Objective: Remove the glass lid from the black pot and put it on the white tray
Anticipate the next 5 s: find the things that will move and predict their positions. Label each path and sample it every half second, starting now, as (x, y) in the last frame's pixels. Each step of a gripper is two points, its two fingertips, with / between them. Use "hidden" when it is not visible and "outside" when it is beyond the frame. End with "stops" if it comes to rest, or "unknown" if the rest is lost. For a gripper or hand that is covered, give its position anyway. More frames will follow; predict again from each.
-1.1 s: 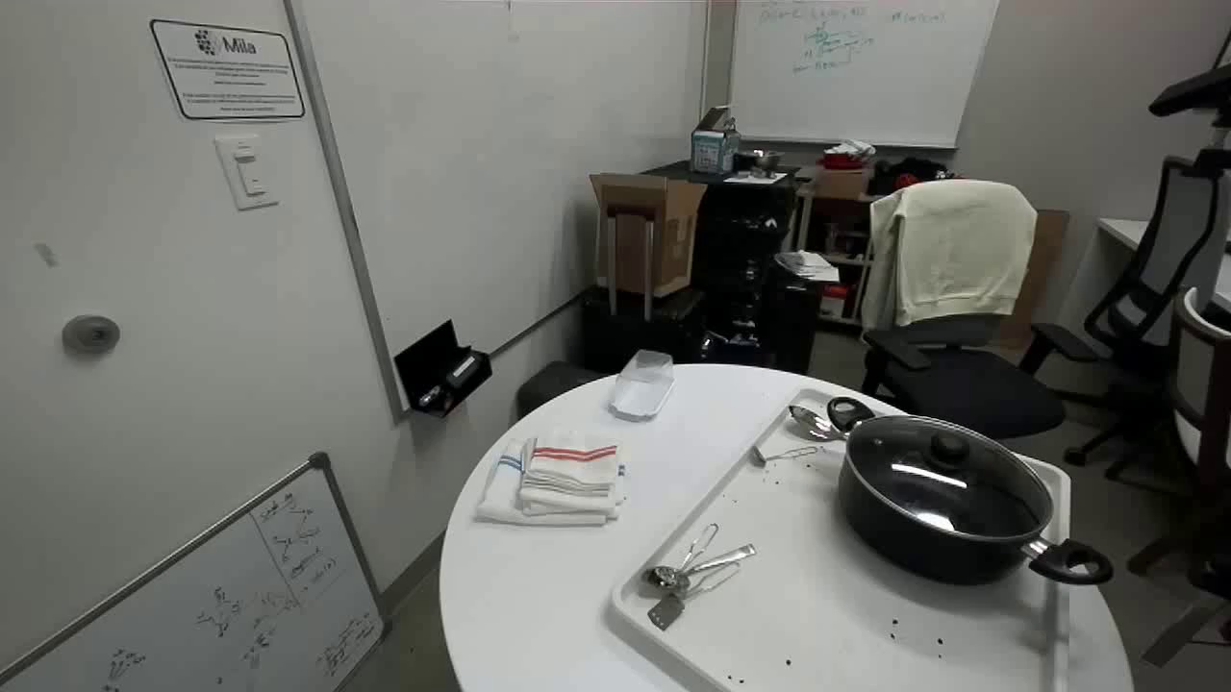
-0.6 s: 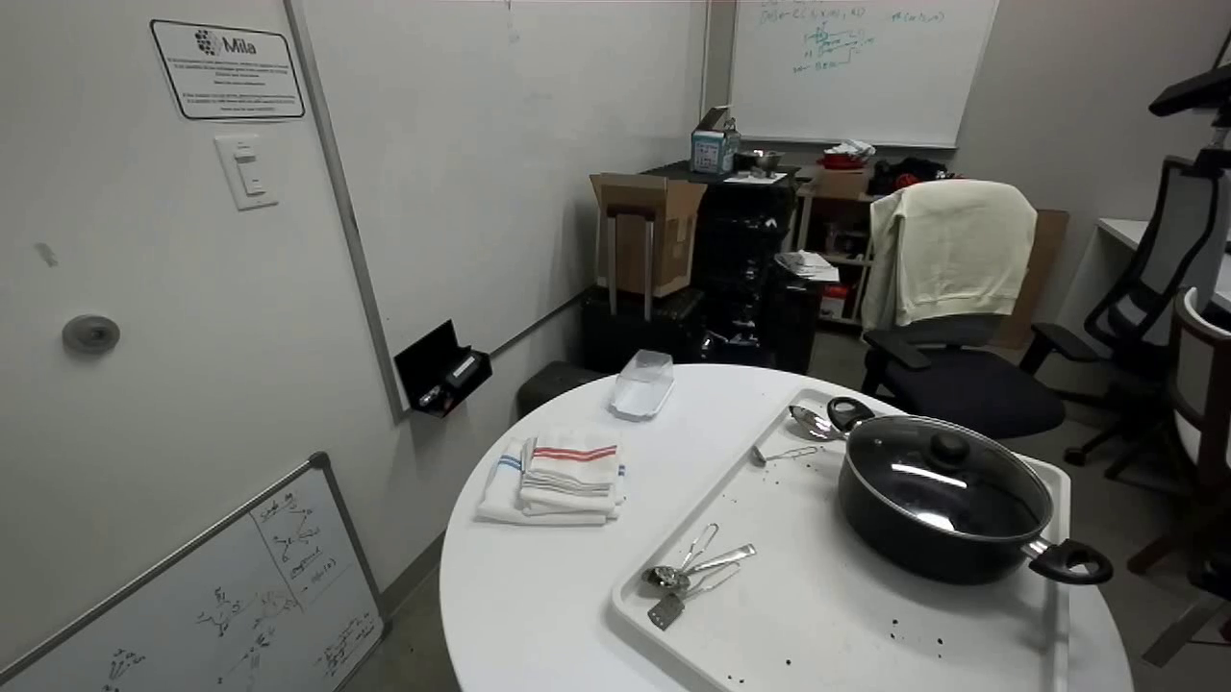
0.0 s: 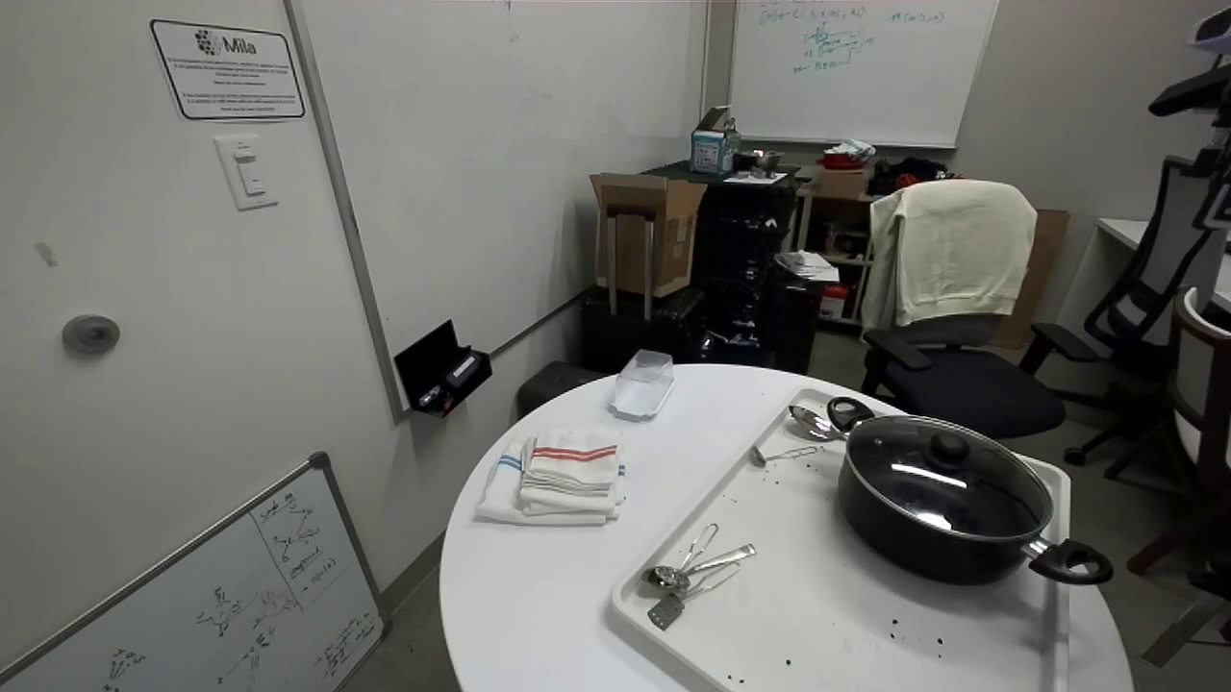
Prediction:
gripper: (1205, 229)/(1216, 230) (1128, 274)/(1124, 287) (1063, 325)/(1047, 349) (1026, 370)/(1004, 397) (999, 398)/(977, 428) (969, 417)/(947, 448) (948, 426)/(926, 457) (945, 430)/(923, 460) (948, 432)/(926, 462) stops

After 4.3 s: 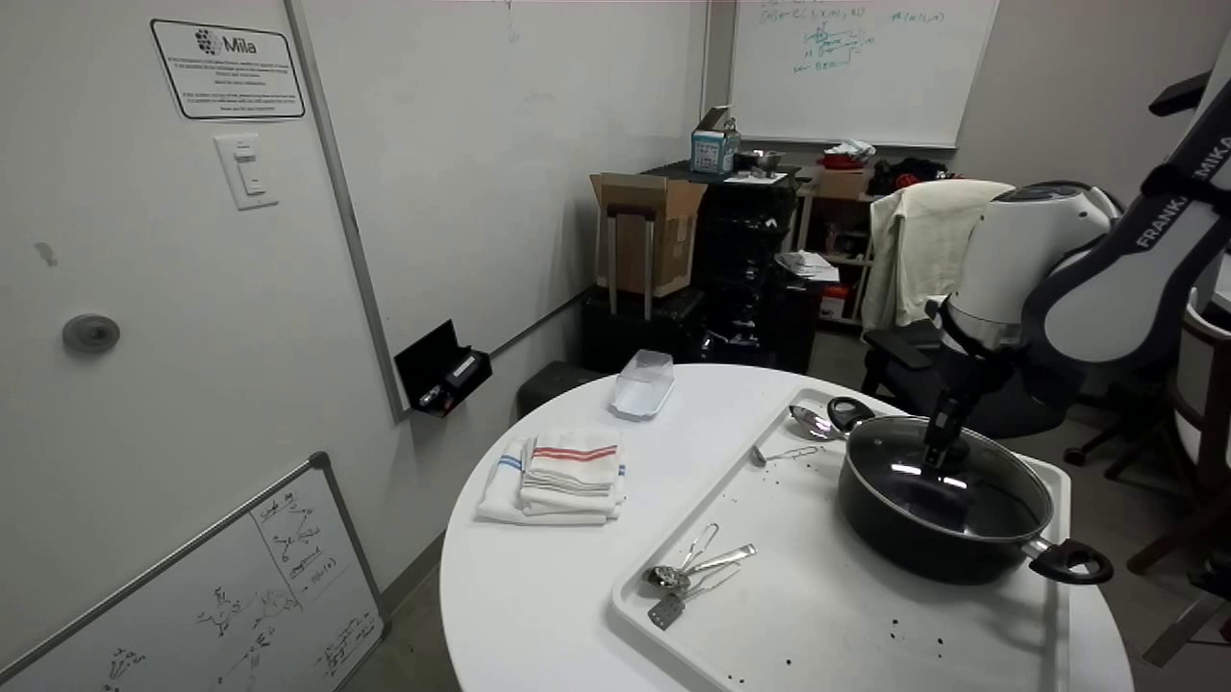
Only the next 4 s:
glass lid with black knob: (948, 475) (952, 473) (956, 472) (959, 469) (946, 478) (927, 509) (913, 564) (915, 610) (905, 642)
gripper: (945, 442)/(930, 463) (942, 439)/(930, 456) (947, 437)/(935, 453) (955, 426)/(944, 442) (937, 434)/(930, 454) (910, 463)/(908, 490) (892, 508)/(896, 543) (883, 558)/(890, 598) (877, 596)/(885, 636)

